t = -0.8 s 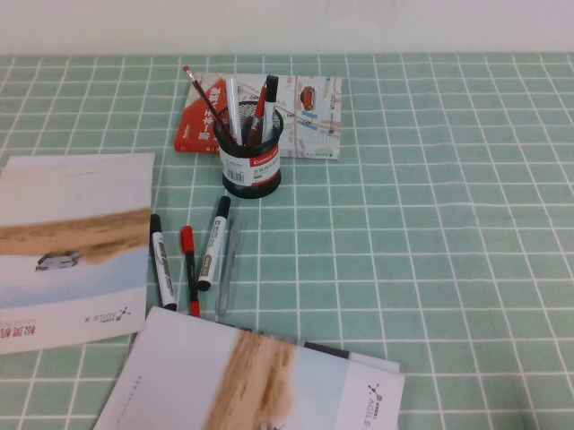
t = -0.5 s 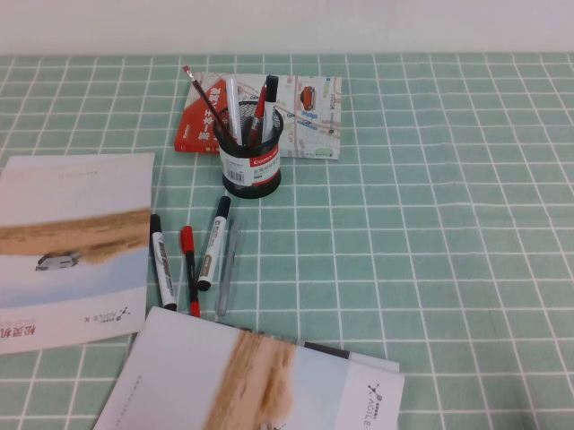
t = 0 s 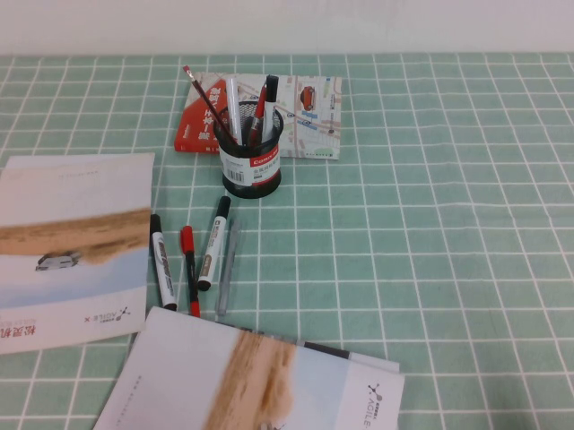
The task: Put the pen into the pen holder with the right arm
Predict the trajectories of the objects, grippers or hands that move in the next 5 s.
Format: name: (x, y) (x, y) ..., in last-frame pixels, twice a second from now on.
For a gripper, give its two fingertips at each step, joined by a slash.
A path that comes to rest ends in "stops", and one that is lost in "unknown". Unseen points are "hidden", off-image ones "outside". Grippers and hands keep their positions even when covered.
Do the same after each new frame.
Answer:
grey translucent pen: (229, 268) (229, 268) (229, 268) (229, 268) (229, 268) (229, 268) (232, 267) (246, 259) (252, 217) (251, 129) (250, 80)
robot's right gripper: outside outside outside (540, 315)/(540, 315) (387, 274)/(387, 274) (251, 266)/(271, 263) (227, 261)/(251, 257) (243, 266)/(249, 264) (262, 228)/(267, 226) (242, 122)/(248, 121) (245, 79)/(251, 77)

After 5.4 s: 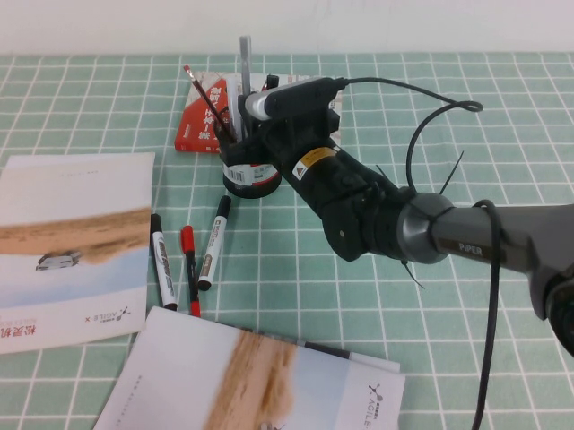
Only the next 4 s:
grey translucent pen: (248, 97) (237, 128) (227, 136) stops
robot's right gripper: (244, 103)/(250, 101) (235, 113)/(254, 107) (332, 150)/(332, 150) (483, 299)/(483, 299) (545, 350)/(545, 350) outside outside outside outside

